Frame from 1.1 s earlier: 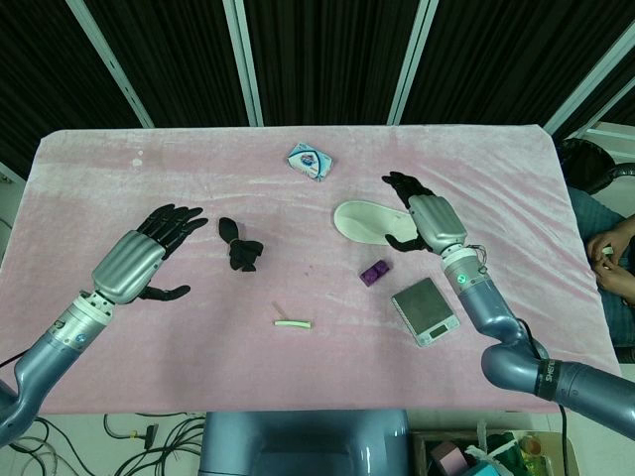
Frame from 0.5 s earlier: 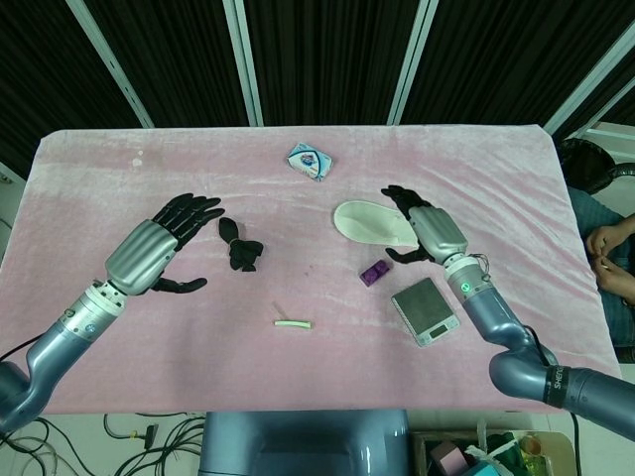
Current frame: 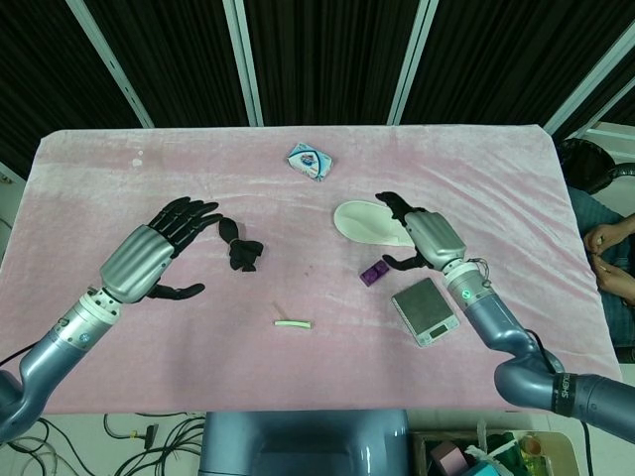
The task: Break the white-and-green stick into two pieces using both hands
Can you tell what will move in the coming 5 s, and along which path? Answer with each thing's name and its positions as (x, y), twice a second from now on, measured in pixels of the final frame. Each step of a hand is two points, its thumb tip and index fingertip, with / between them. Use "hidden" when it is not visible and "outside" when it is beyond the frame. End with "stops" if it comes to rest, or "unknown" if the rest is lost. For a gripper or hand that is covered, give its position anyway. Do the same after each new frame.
white-and-green stick: (293, 323) (293, 323) (293, 323) (293, 323) (293, 323) (292, 324) (291, 325) (307, 301) (321, 285) (309, 292) (306, 297)
short flat white stick piece: (281, 311) (281, 311) (281, 311) (281, 311) (281, 311) (281, 311) (282, 310) (295, 291) (304, 277) (289, 283) (285, 288)
left robot hand: (204, 287)/(222, 216) (199, 287)/(217, 218) (190, 287)/(207, 218) (184, 292)/(201, 226) (183, 299)/(203, 234) (181, 297)/(199, 233) (181, 297)/(199, 232) (201, 301)/(223, 240) (236, 301)/(262, 253) (257, 293)/(280, 259) (265, 290)/(274, 276)
right robot hand: (383, 257)/(376, 195) (357, 306)/(343, 263) (326, 337)/(313, 303) (303, 343)/(295, 314) (298, 335)/(293, 311) (301, 329)/(301, 317) (300, 330)/(302, 322) (317, 305)/(317, 298) (332, 287)/(332, 280) (321, 294)/(320, 287) (316, 298)/(316, 293)

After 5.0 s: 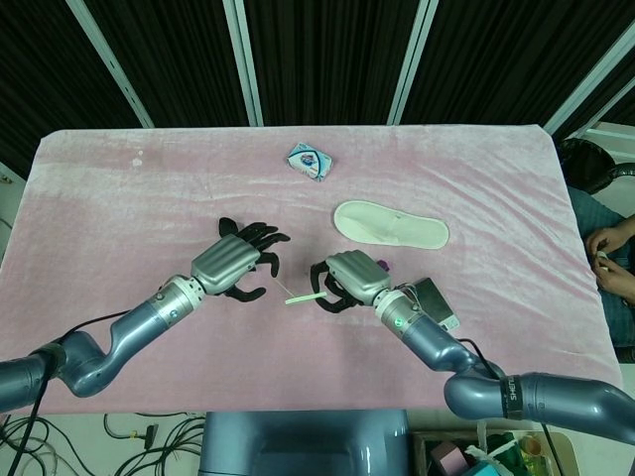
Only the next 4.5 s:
white-and-green stick: (306, 297) (303, 299) (303, 299) (310, 297) (325, 297) (319, 308) (316, 312) (319, 321) stops
short flat white stick piece: (285, 288) (282, 290) (281, 291) (274, 290) (254, 291) (252, 299) (253, 308) (248, 315) stops
left robot hand: (265, 290)/(274, 276) (267, 288)/(272, 281) (269, 287)/(271, 283) (261, 286)/(263, 282) (243, 286)/(245, 283) (241, 295)/(243, 292) (242, 304)/(244, 300) (240, 306)/(245, 302) (236, 305)/(256, 268) (204, 278)/(229, 238)
right robot hand: (316, 298)/(316, 293) (314, 300)/(314, 293) (314, 301)/(314, 295) (321, 301)/(321, 295) (335, 299)/(335, 293) (329, 310)/(329, 304) (326, 314)/(326, 308) (328, 323)/(328, 317) (340, 326)/(328, 294) (432, 263)/(429, 220)

